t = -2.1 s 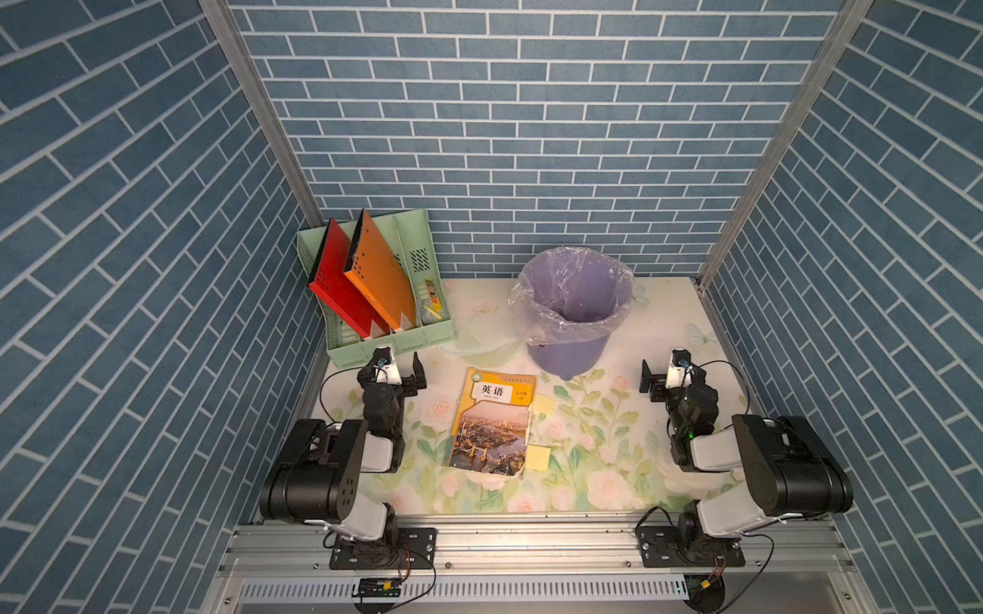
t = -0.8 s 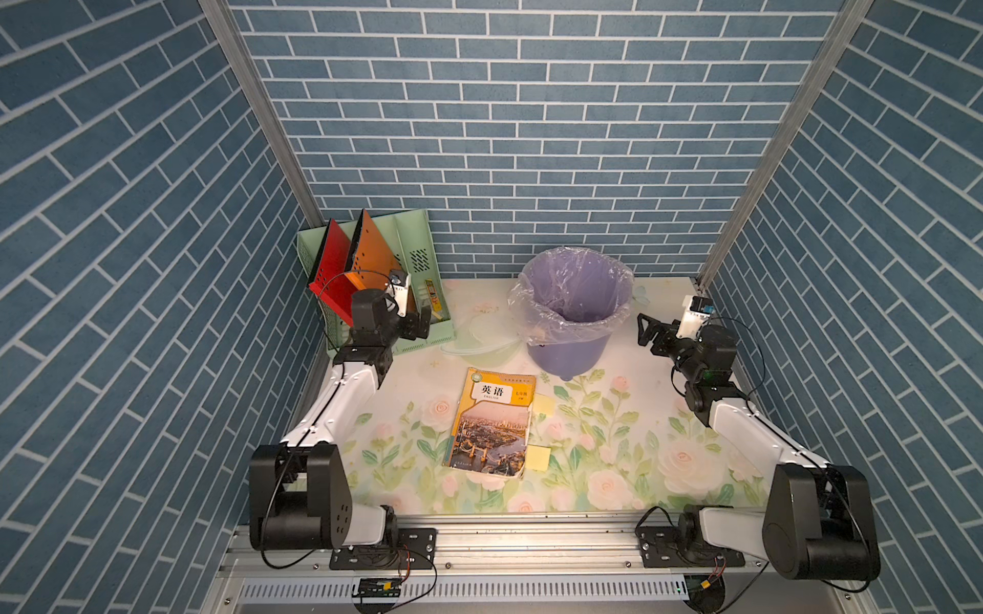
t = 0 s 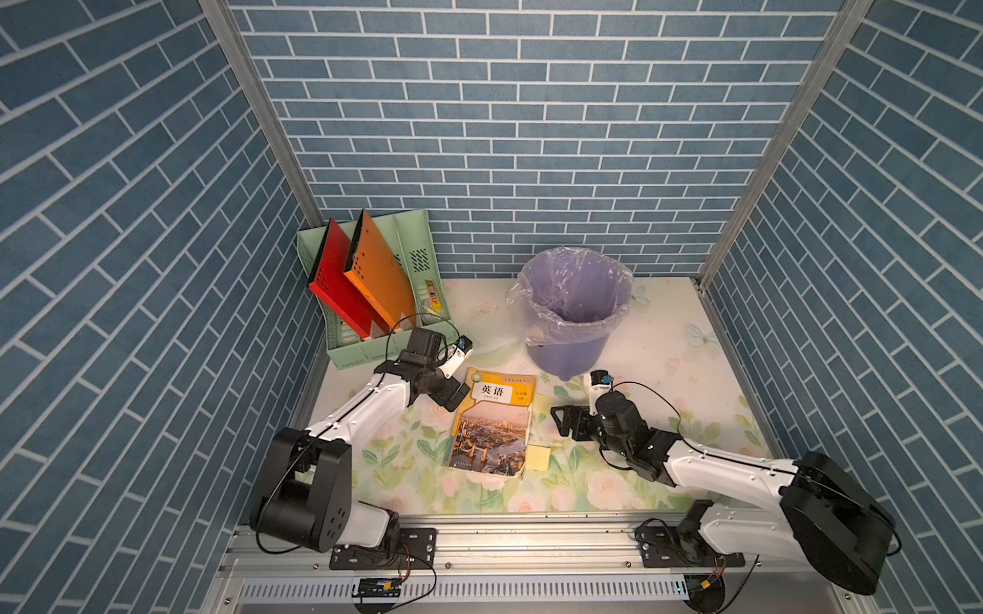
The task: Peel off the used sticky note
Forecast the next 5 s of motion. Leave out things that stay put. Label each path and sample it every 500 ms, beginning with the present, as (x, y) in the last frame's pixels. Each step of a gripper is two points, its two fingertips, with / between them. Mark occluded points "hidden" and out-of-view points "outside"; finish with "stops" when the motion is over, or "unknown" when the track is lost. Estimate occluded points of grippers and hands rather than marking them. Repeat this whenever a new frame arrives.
English textbook: (493, 421) (493, 421) (493, 421) (490, 421) (485, 422) (482, 421) (473, 419) (498, 422) (510, 423) stops
yellow sticky note: (538, 457) (538, 457) (538, 457) (535, 457) (531, 455) (530, 453) (522, 453) (549, 460) (561, 456) (558, 442) (561, 445)
robot's left gripper: (439, 370)/(465, 393) (436, 378)/(458, 398) (440, 382)/(460, 401) (440, 385)/(459, 406) (440, 386)/(459, 407) (441, 388)/(459, 408) (413, 338)/(439, 354) (417, 348)/(442, 364) (391, 351)/(418, 366) (370, 354)/(398, 368) (410, 357)/(434, 373)
robot's right gripper: (553, 410)/(580, 410) (527, 401)/(549, 404) (518, 402)/(538, 405) (513, 400)/(530, 403) (506, 399)/(521, 401) (499, 397)/(507, 398) (478, 391)/(479, 391) (520, 389)/(521, 389) (458, 365)/(474, 367) (448, 397)/(467, 399) (479, 396)/(493, 400)

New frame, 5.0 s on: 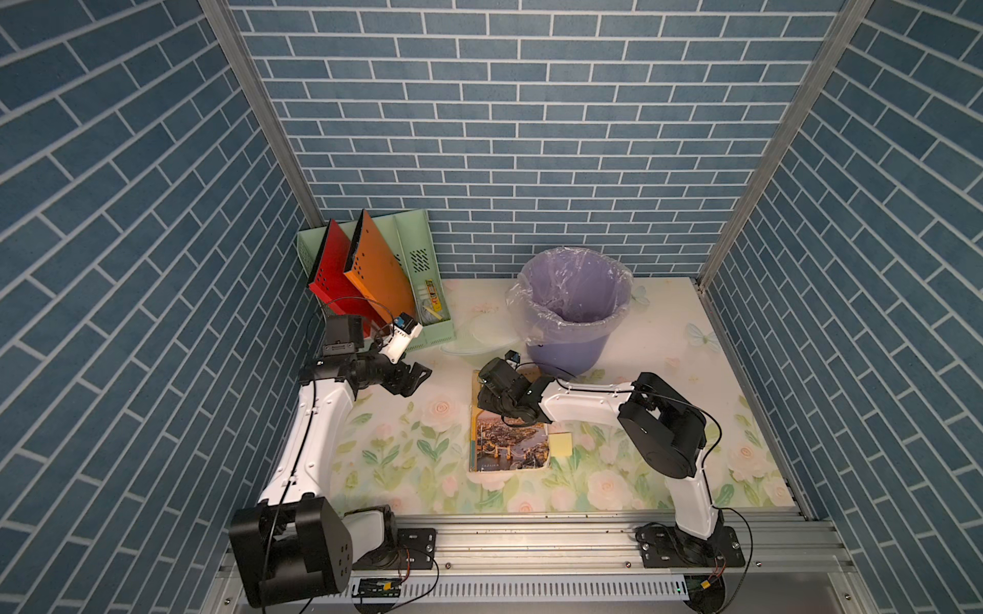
English textbook: (508, 419) (508, 419) (508, 419) (510, 418) (509, 417) (505, 417) (514, 423) (544, 428) stops
yellow sticky note: (561, 445) (561, 445) (561, 445) (561, 445) (561, 445) (557, 447) (566, 459) (596, 474) hidden (624, 442) (624, 442)
robot's left gripper: (405, 356)/(430, 372) (440, 382)/(458, 394) (457, 391)/(472, 402) (459, 388)/(473, 399) (458, 387)/(472, 399) (458, 387)/(472, 399) (459, 363)/(475, 377) (407, 357)/(426, 369) (382, 363)/(401, 372) (380, 355)/(399, 364) (455, 361)/(470, 377)
robot's right gripper: (478, 396)/(492, 401) (515, 386)/(531, 391) (527, 393)/(543, 398) (534, 388)/(550, 394) (528, 387)/(539, 391) (521, 394)/(524, 395) (516, 391)/(518, 392) (539, 384)/(541, 384) (493, 401)/(496, 400) (467, 405)/(503, 400) (525, 373)/(552, 376)

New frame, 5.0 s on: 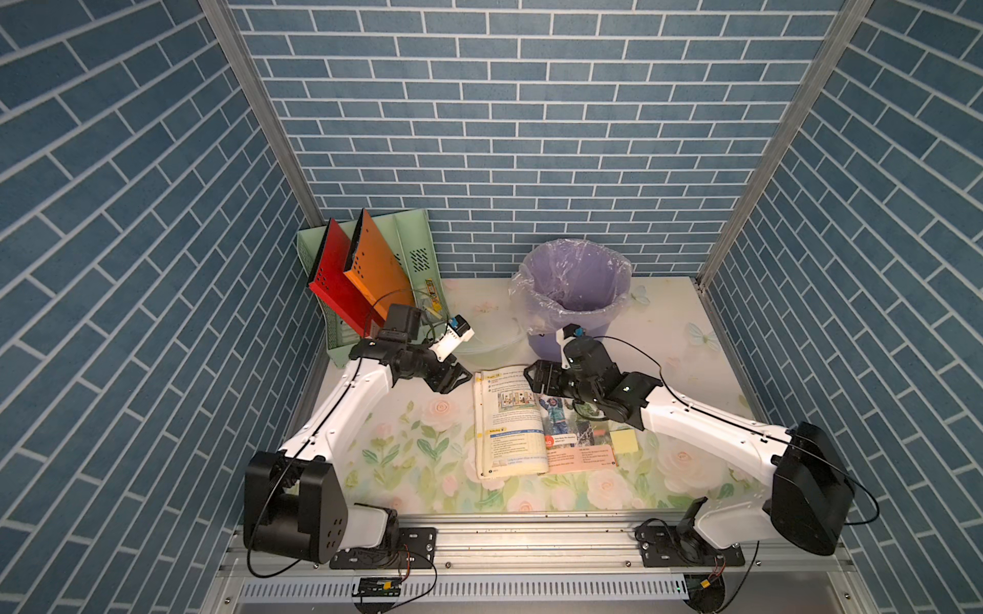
English textbook: (542, 421) (542, 421) (542, 421) (519, 414) (516, 416) (516, 416) (516, 416) (516, 416) (516, 416) (519, 417) (524, 419)
yellow sticky note: hidden (604, 390) (604, 390) (590, 404) (588, 405) (588, 405) (588, 405) (587, 405) (586, 406) (588, 408) (594, 416)
yellow sticky note: (624, 442) (624, 442) (624, 442) (593, 459) (590, 461) (590, 461) (590, 461) (590, 462) (590, 463) (588, 466) (587, 474)
robot's left gripper: (456, 361)/(470, 377) (529, 403)/(538, 424) (567, 423)/(571, 445) (519, 421)/(523, 444) (543, 400)/(549, 422) (553, 404)/(559, 419) (555, 403)/(560, 418) (555, 404)/(560, 418) (555, 404)/(560, 418) (562, 390)/(567, 401) (575, 391)/(580, 400)
robot's right gripper: (525, 373)/(552, 376) (603, 387)/(630, 399) (614, 390)/(640, 405) (598, 397)/(619, 411) (591, 396)/(604, 406) (593, 400)/(600, 405) (589, 394)/(591, 395) (588, 398)/(588, 399) (588, 389)/(588, 389) (590, 400)/(591, 400) (594, 406)/(594, 405)

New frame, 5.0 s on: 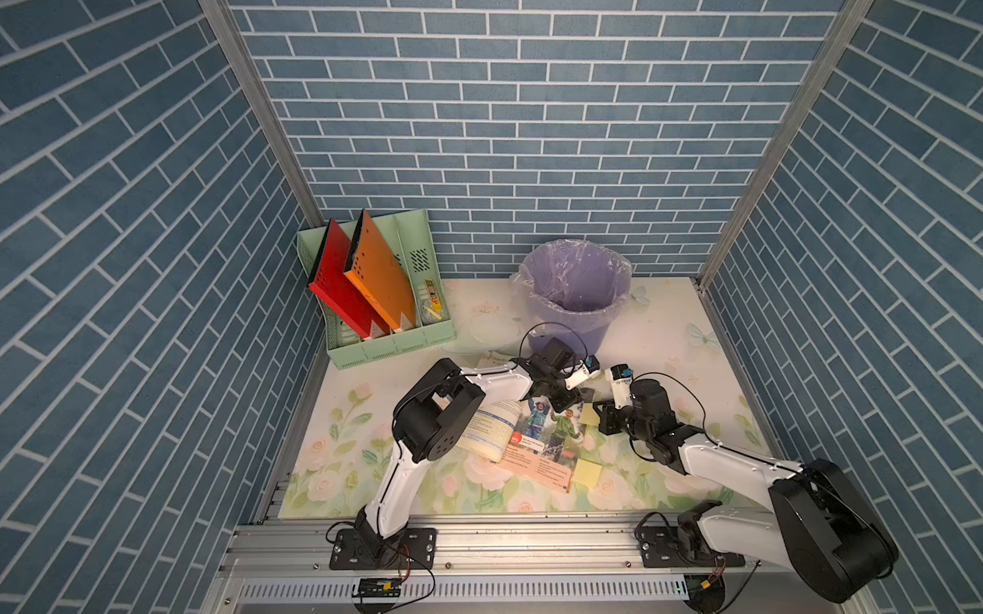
yellow sticky note: (594, 416) (594, 416) (594, 416) hidden (574, 370) (577, 322) (581, 269) hidden hidden hidden hidden
robot's left gripper: (575, 391)/(580, 400) (576, 389)/(582, 398) (579, 389)/(584, 398) (579, 389)/(584, 398) (575, 390)/(580, 400) (529, 381)/(540, 402) (490, 378)/(505, 401) (489, 378)/(504, 400) (491, 375)/(506, 396) (521, 401)/(531, 426) (481, 389)/(493, 408)
robot's right gripper: (594, 406)/(594, 405) (593, 408)/(594, 408) (590, 412)/(590, 411) (581, 420)/(582, 420) (575, 410)/(576, 410) (595, 281)/(596, 281) (574, 255)/(590, 255) (544, 250)/(584, 243) (544, 280)/(585, 267) (606, 389)/(634, 392) (576, 432)/(597, 440)

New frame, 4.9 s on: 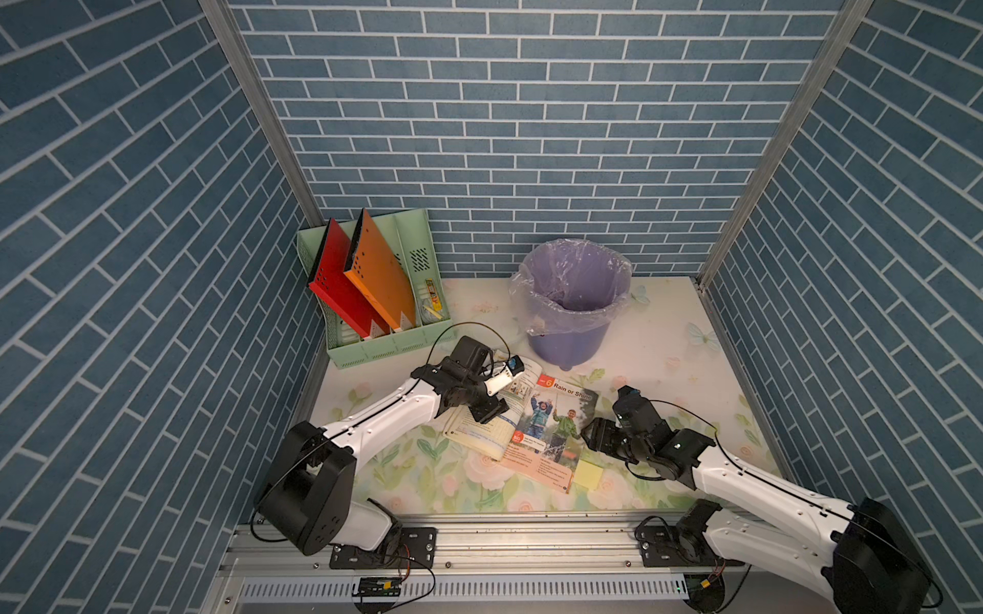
English textbook: (524, 419) (524, 419) (524, 419) (521, 417) (518, 414) (516, 411) (516, 411) (516, 411) (515, 411) (510, 413) (489, 404)
yellow sticky note: (587, 474) hidden hidden hidden hidden hidden hidden hidden hidden (581, 462) (564, 442)
robot's left gripper: (496, 390)/(507, 410) (473, 405)/(484, 423) (472, 407)/(482, 425) (473, 407)/(483, 425) (474, 407)/(484, 425) (474, 408)/(484, 425) (474, 408)/(484, 425) (474, 408)/(484, 425) (474, 408)/(484, 425) (455, 373)/(468, 388) (409, 370)/(425, 380)
robot's right gripper: (582, 433)/(604, 441) (551, 452)/(572, 458) (559, 463)/(579, 471) (553, 459)/(572, 469) (548, 456)/(566, 465) (542, 450)/(560, 458) (539, 447)/(558, 455) (540, 451)/(556, 459) (546, 447)/(547, 448) (543, 438)/(544, 438) (514, 420)/(515, 419)

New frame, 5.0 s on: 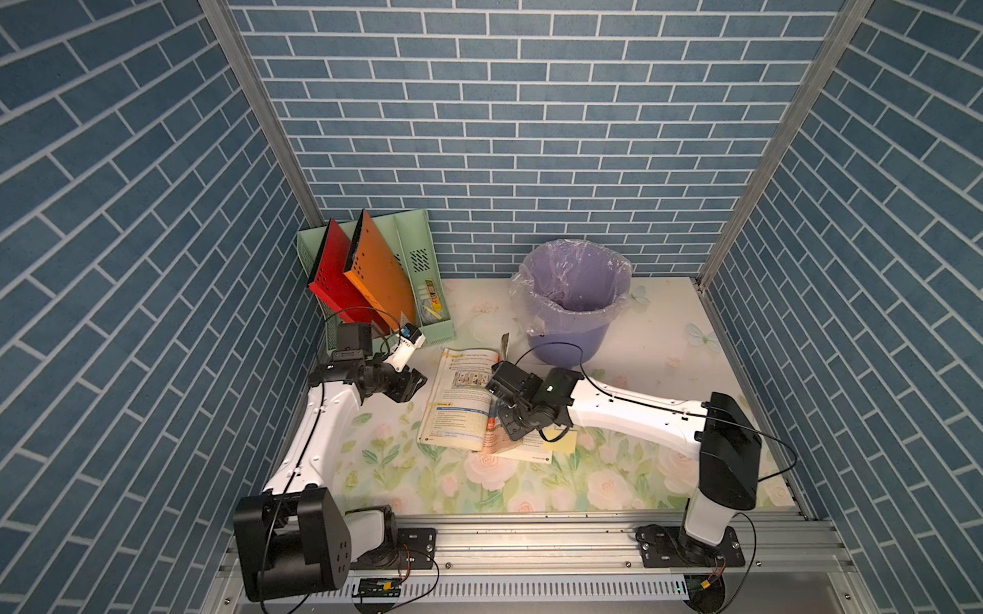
English textbook: (488, 404) (468, 404) stops
yellow sticky note: (564, 442) hidden (538, 408) (538, 408) hidden (538, 408) stops
robot's left gripper: (409, 370)/(425, 380) (386, 370)/(404, 378) (378, 363)/(396, 370) (408, 388)/(424, 396) (405, 392)/(421, 401) (462, 361)/(475, 373) (491, 395)/(502, 409) (486, 414)/(495, 428) (477, 429)/(484, 445) (471, 428)/(477, 445) (502, 388)/(512, 401)
robot's right gripper: (514, 420)/(515, 419) (461, 411)/(463, 409) (428, 440)/(438, 434) (414, 456)/(440, 441) (466, 416)/(491, 407) (541, 415)/(566, 414) (551, 415)/(574, 417) (549, 412)/(575, 414) (558, 401)/(591, 403) (542, 420)/(562, 418) (530, 405)/(545, 404)

